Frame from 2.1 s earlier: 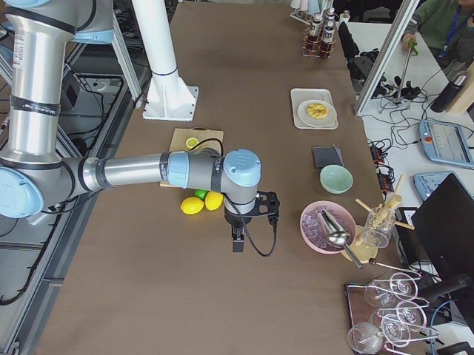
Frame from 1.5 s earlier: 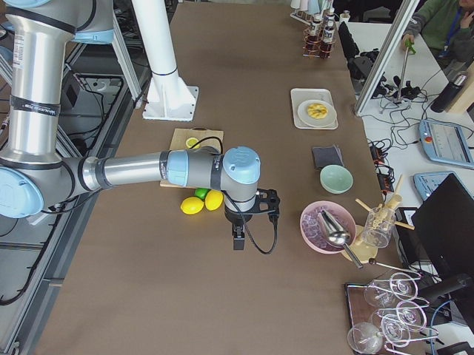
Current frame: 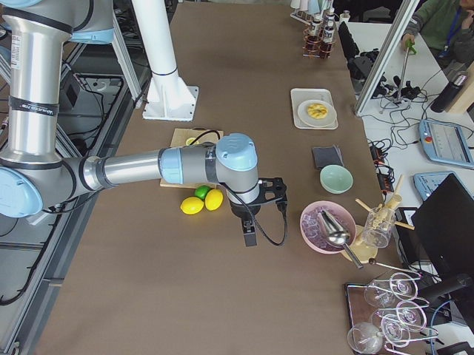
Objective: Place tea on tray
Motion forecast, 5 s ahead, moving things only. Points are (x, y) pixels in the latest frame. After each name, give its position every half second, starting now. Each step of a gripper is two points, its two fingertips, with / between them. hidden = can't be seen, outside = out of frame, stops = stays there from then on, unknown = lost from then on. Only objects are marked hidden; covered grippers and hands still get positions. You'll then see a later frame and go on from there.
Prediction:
robot's left gripper: outside outside outside outside (305, 3)/(302, 9) (312, 9)/(311, 13) (316, 13)/(316, 17) (318, 14)/(317, 19) stops
robot's right gripper: (249, 217)/(252, 243) (247, 213)/(250, 240) (253, 206)/(261, 232) (258, 200)/(267, 225) (260, 193)/(269, 217) (261, 192)/(269, 215) stops

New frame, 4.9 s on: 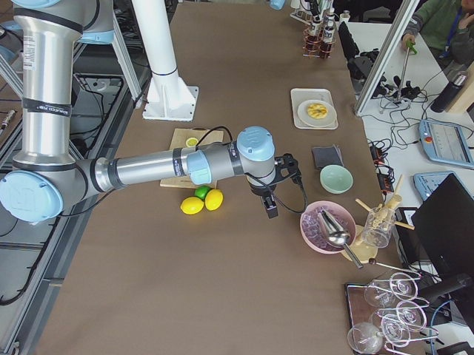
dark tea bottle with white label: (313, 35) (313, 35) (314, 30) (316, 22) (317, 15) (312, 8) (306, 1) (291, 21) hidden hidden hidden
robot's left gripper: (318, 18)/(317, 22) (318, 17)/(317, 21) (318, 18)/(317, 21) (320, 12)/(320, 15) outside outside outside outside (281, 28)/(279, 30) (261, 54)/(258, 57) (255, 67)/(252, 70)
robot's right gripper: (262, 190)/(271, 213) (262, 189)/(271, 213) (261, 189)/(271, 213) (261, 189)/(271, 212) (261, 189)/(271, 213) (261, 189)/(271, 213) (263, 178)/(274, 200) (272, 144)/(288, 161) (275, 116)/(290, 132) (274, 104)/(288, 118) (273, 99)/(287, 112)

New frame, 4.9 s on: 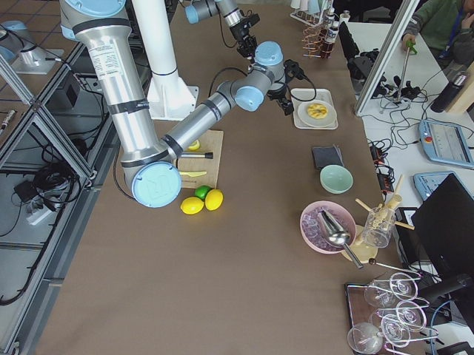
robot's left gripper: (255, 65)/(252, 68) (255, 70)/(252, 73) (255, 71)/(252, 74) (255, 72)/(252, 75) (256, 68)/(249, 75) (260, 54)/(252, 60) (272, 25)/(268, 30) (271, 10)/(265, 17) (270, 6)/(264, 13) stops
robot's right gripper: (273, 99)/(287, 112) (273, 98)/(286, 112) (272, 99)/(285, 112) (271, 98)/(285, 111) (271, 98)/(285, 111) (270, 90)/(284, 103) (263, 73)/(275, 85) (252, 63)/(263, 74) (247, 65)/(257, 74) (246, 69)/(256, 77) (247, 70)/(256, 78)

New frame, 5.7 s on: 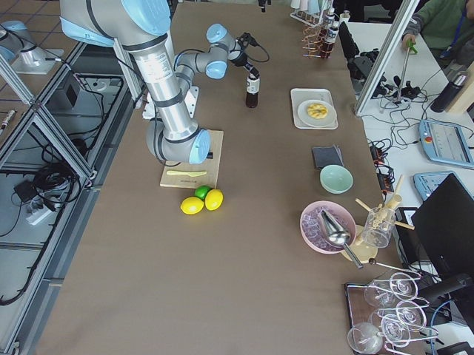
dark tea bottle with white label: (253, 89) (256, 86) (259, 83) (264, 80) (275, 75) (289, 73) (297, 74) (306, 77) (314, 78) stops
robot's left gripper: (269, 6)/(263, 13) (269, 6)/(263, 13) (269, 6)/(263, 13) (268, 1)/(264, 8) outside outside stops
robot's right gripper: (249, 69)/(258, 76) (251, 70)/(258, 76) (255, 69)/(259, 72) (265, 62)/(268, 65) (277, 57)/(281, 60) (297, 52)/(301, 56) (313, 54)/(316, 58) (318, 59)/(322, 63) stops

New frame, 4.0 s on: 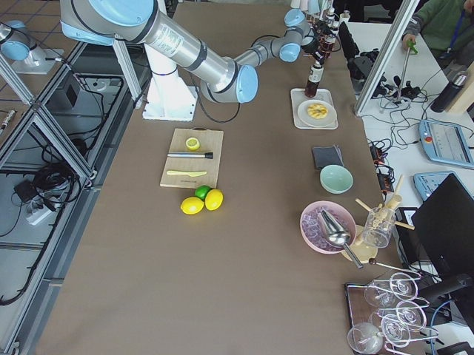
robot's right gripper: (319, 61)/(322, 64) (318, 62)/(321, 66) (318, 62)/(321, 66) (316, 55)/(324, 63) (316, 40)/(323, 52) (312, 60)/(316, 75) (291, 123)/(292, 141) (251, 201)/(255, 223) (234, 236)/(237, 262) (231, 240)/(234, 266) (230, 242)/(233, 269)

